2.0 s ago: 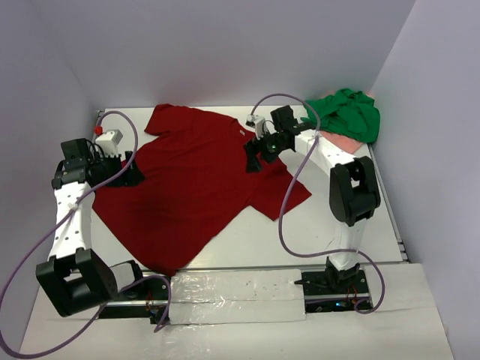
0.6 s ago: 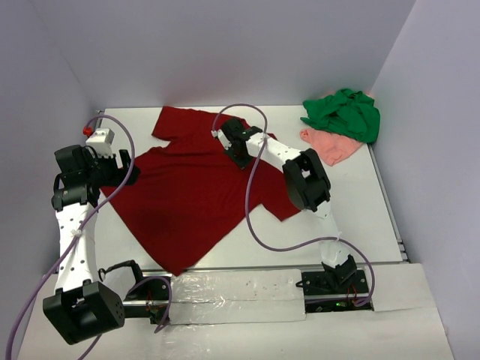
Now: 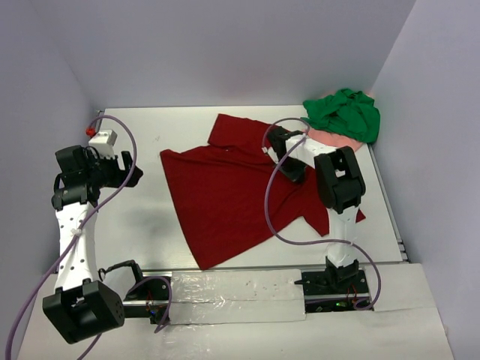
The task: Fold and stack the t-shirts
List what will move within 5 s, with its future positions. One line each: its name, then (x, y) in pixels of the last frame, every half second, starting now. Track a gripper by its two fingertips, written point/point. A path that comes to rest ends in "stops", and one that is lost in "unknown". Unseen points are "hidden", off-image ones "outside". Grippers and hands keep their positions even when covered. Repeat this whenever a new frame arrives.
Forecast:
dark red t-shirt: (248, 190) (254, 190) (255, 190) (255, 190) (254, 189) (220, 192) (207, 193) stops
left gripper: (143, 174)/(127, 152) (167, 191)/(153, 167) (201, 202)/(193, 186) (199, 209)/(198, 202) (193, 206)/(195, 202) (143, 207)/(146, 203) (143, 190)/(140, 173) (149, 172)/(139, 151) (146, 156)/(130, 140) (144, 155)/(126, 141) (143, 158)/(127, 144)
right gripper: (297, 182)/(301, 179) (277, 171)/(264, 153) (270, 145)/(260, 120) (285, 135)/(276, 113) (293, 133)/(286, 112) (300, 132)/(293, 111) (289, 142)/(282, 127) (274, 157)/(268, 144) (257, 174)/(255, 156) (267, 171)/(263, 163) (284, 165)/(279, 158)

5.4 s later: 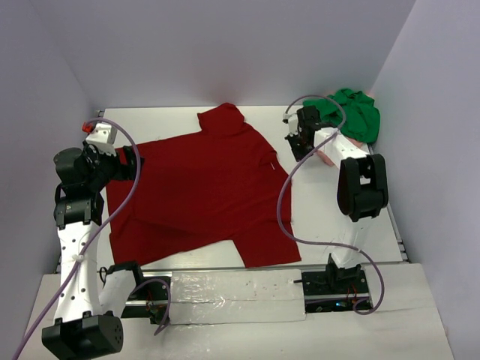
dark red t-shirt: (205, 193) (206, 193) (206, 193) (226, 191) (235, 189) (238, 189) (238, 189) (233, 189) (225, 190) (217, 190) (216, 191)
left gripper: (143, 161)/(128, 147) (145, 163)/(130, 147) (146, 164)/(131, 148) (146, 164)/(131, 148) (153, 170)/(138, 150) (160, 185)/(150, 168) (162, 199)/(160, 190) (158, 194)/(157, 185) (153, 178)/(148, 162) (148, 161)/(139, 138) (140, 143)/(134, 119)
right gripper: (297, 160)/(293, 153) (286, 161)/(282, 155) (280, 165)/(277, 161) (301, 169)/(298, 166) (305, 170)/(301, 167) (294, 151)/(287, 133) (289, 142)/(281, 116) (289, 142)/(281, 117) (286, 146)/(278, 121) (284, 150)/(276, 126) (281, 149)/(273, 125)

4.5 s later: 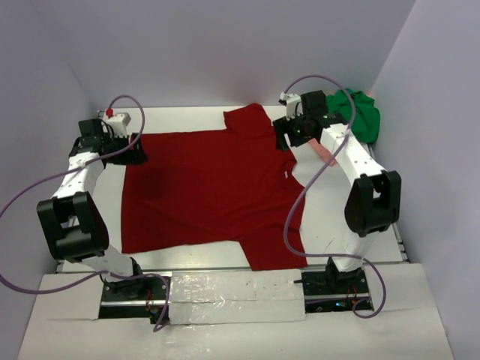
left gripper: (147, 160)/(138, 136) (140, 141)/(134, 117) (139, 130)/(132, 106) (140, 138)/(135, 118) (139, 138)/(135, 124) (137, 138)/(135, 129) (138, 140)/(137, 133) (139, 142)/(139, 136) (139, 145)/(141, 140) stops
right gripper: (283, 150)/(275, 127) (281, 149)/(273, 125) (285, 147)/(277, 122) (288, 146)/(281, 121) (279, 130)/(275, 105) (269, 113)/(269, 89) (271, 119)/(267, 102) (274, 127)/(266, 116) (262, 131)/(259, 127) (269, 123)/(259, 119) (273, 118)/(263, 114)

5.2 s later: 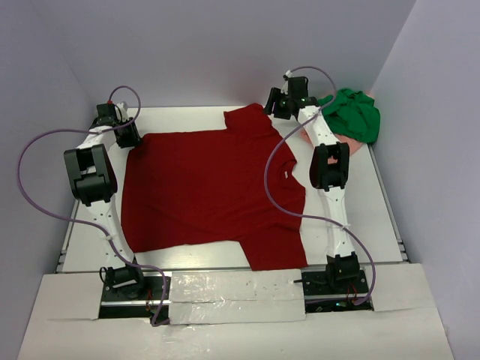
dark red t-shirt: (216, 191) (216, 191) (216, 191) (216, 191) (216, 191) (217, 191) (220, 191) (220, 191) (220, 191) (223, 194) (224, 198)
left gripper: (139, 146)/(141, 141) (140, 146)/(143, 141) (141, 146)/(143, 141) (142, 147)/(144, 142) (143, 148)/(145, 143) (142, 150)/(144, 145) (137, 154)/(140, 150) (132, 152)/(135, 147) (129, 148)/(132, 144) (133, 162)/(136, 157) (135, 174)/(138, 169)
right gripper: (275, 117)/(265, 112) (284, 121)/(275, 114) (279, 122)/(271, 114) (275, 125)/(269, 118) (267, 127)/(264, 122) (261, 129)/(258, 125) (272, 121)/(268, 117) (277, 119)/(274, 115) (278, 122)/(275, 117) (281, 121)/(278, 116) (283, 125)/(279, 120)

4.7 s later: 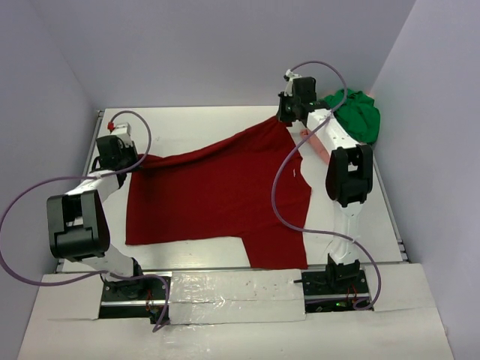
dark red t-shirt: (224, 196) (224, 199) (223, 201) (221, 204) stops
left gripper: (137, 168)/(139, 163) (134, 178)/(137, 173) (132, 186)/(135, 181) (128, 182)/(131, 177) (128, 184)/(131, 179) (129, 188)/(131, 176) (131, 188)/(131, 176) (132, 184)/(132, 177) (131, 179)/(132, 173) (132, 178)/(132, 172) (134, 179)/(133, 167)
right gripper: (282, 123)/(278, 119) (283, 126)/(279, 122) (284, 131)/(280, 126) (281, 140)/(277, 136) (280, 145)/(276, 141) (283, 148)/(274, 147) (288, 151)/(276, 149) (290, 154)/(279, 152) (291, 159)/(280, 156) stops

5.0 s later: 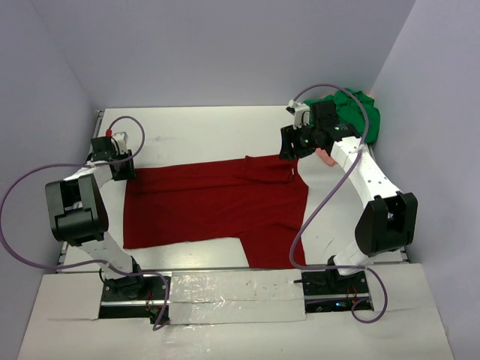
left gripper: (134, 178)/(133, 166) (133, 180)/(134, 176) (131, 184)/(133, 179) (132, 192)/(135, 188) (132, 195)/(135, 191) (131, 185)/(133, 180) (132, 177)/(134, 174) (131, 183)/(134, 179) (128, 180)/(131, 176) (132, 182)/(135, 179) (136, 196)/(139, 193)

